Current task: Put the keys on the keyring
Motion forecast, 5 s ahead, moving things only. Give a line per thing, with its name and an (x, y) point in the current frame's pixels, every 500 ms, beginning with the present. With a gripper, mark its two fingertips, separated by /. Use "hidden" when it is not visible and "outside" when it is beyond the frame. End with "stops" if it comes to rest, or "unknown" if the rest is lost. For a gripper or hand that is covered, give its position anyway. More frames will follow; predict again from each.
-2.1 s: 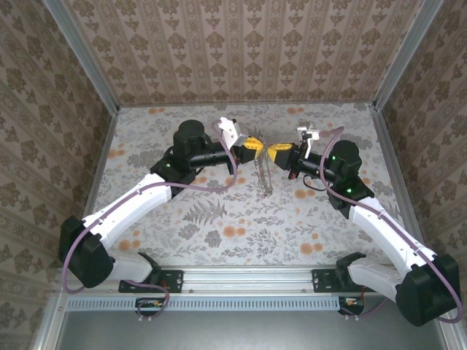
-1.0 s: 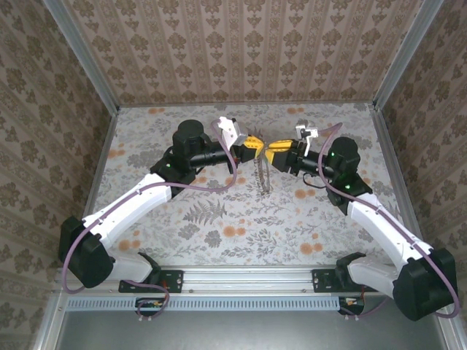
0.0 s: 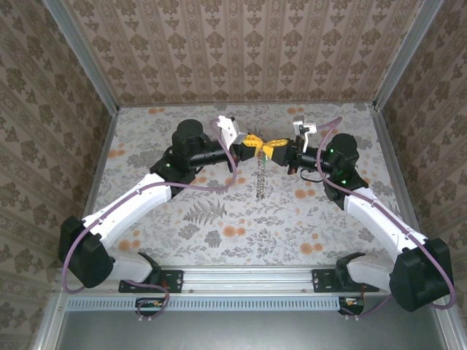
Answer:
large metal keyring holder with small rings: (261, 170) (262, 168) (266, 163) (271, 154) (275, 151) (275, 146) (274, 144) (265, 143) (257, 142) (251, 141) (251, 141)
key with green tag: (265, 155) (267, 154) (272, 150) (278, 142) (281, 138) (281, 134) (280, 132) (270, 132) (261, 130) (255, 128) (254, 128)
robot's left gripper: (262, 144)/(262, 144) (239, 122)/(255, 142) (223, 115)/(244, 129) (213, 111)/(235, 115) (222, 111)/(242, 115) (225, 108)/(240, 111) (234, 107)/(239, 107) (246, 109)/(246, 108) (249, 115)/(249, 115) (247, 118)/(248, 118) (245, 117)/(246, 118)
robot's right gripper: (264, 147)/(264, 146) (266, 148)/(267, 148) (272, 140)/(272, 140) (277, 133)/(278, 133) (281, 128)/(281, 128) (282, 122)/(282, 122) (283, 120)/(283, 120) (269, 120)/(269, 120) (260, 116)/(260, 117) (255, 117)/(255, 117) (253, 117)/(253, 117)

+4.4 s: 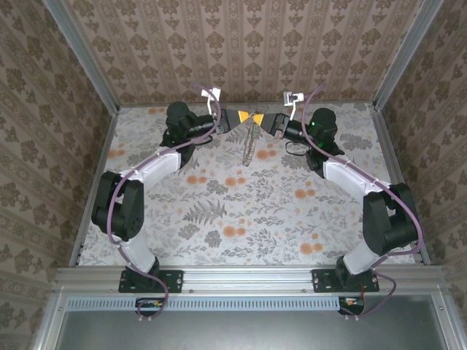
robot's right gripper: (255, 117)/(255, 117) (254, 117)/(254, 117) (253, 116)/(253, 116) (252, 117)/(252, 117) (251, 117)/(251, 117) (252, 116)/(252, 116) (253, 117)/(254, 117) (255, 124)/(256, 124) (255, 126)/(255, 126) (249, 129)/(249, 129) (264, 123)/(265, 123)

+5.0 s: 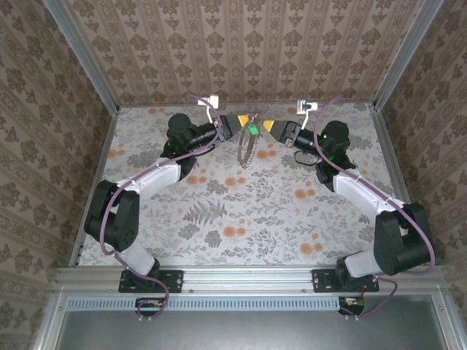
robot's left gripper: (247, 118)/(247, 118) (247, 118)/(247, 118) (247, 118)/(247, 118) (247, 118)/(247, 118) (246, 118)/(247, 118) (232, 103)/(240, 109) (236, 103)/(241, 110) (242, 107)/(246, 114) (248, 109)/(250, 115) (250, 113)/(250, 113) (250, 118)/(250, 118)
robot's right gripper: (264, 123)/(265, 123) (255, 111)/(256, 112) (252, 113)/(252, 114) (252, 114)/(252, 114) (250, 113)/(250, 113) (260, 106)/(260, 106) (258, 105)/(258, 105) (255, 106)/(255, 106) (251, 108)/(251, 108) (251, 107)/(251, 107) (262, 106)/(263, 106)

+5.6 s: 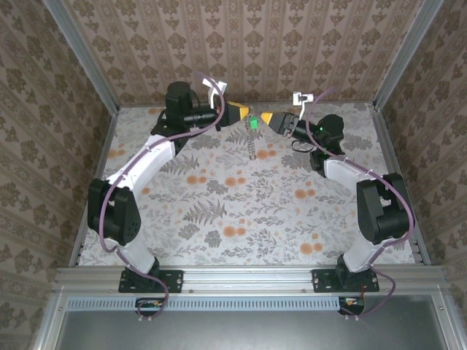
robot's right gripper: (262, 115)/(263, 114) (254, 121)/(254, 120) (254, 127)/(254, 127) (247, 133)/(247, 133) (243, 134)/(243, 134) (252, 143)/(254, 142) (260, 113)/(262, 112) (255, 108)/(256, 108) (253, 104)/(253, 104) (251, 108)/(252, 108) (250, 113)/(251, 113)

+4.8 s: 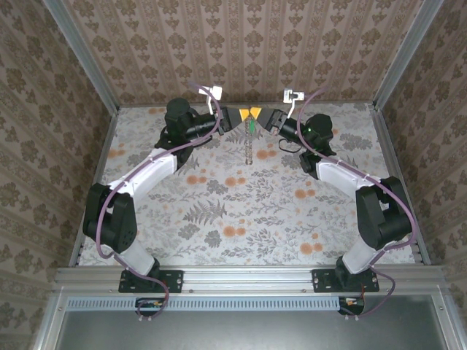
large metal keyring holder with small rings: (249, 137) (247, 137) (247, 138) (245, 134) (244, 131) (243, 132) (244, 138) (238, 136) (242, 144) (244, 153) (246, 162)
key with green tag: (252, 125) (250, 126) (251, 125) (249, 122) (248, 119) (247, 119) (247, 123) (247, 127) (247, 129) (247, 137) (247, 144)
robot's left gripper: (248, 112)/(248, 112) (247, 112)/(247, 112) (247, 110)/(247, 110) (244, 107)/(244, 107) (243, 107)/(243, 107) (241, 108)/(243, 108) (225, 102)/(230, 104) (226, 109)/(231, 112) (231, 112)/(234, 116) (245, 125)/(246, 126) (245, 134)/(245, 134)
robot's right gripper: (251, 110)/(252, 110) (251, 115)/(251, 115) (250, 112)/(250, 112) (247, 108)/(247, 108) (245, 106)/(245, 106) (245, 107)/(245, 107) (247, 112)/(247, 113) (246, 115)/(246, 115) (245, 118)/(245, 118) (245, 117)/(245, 117) (254, 124)/(254, 125)

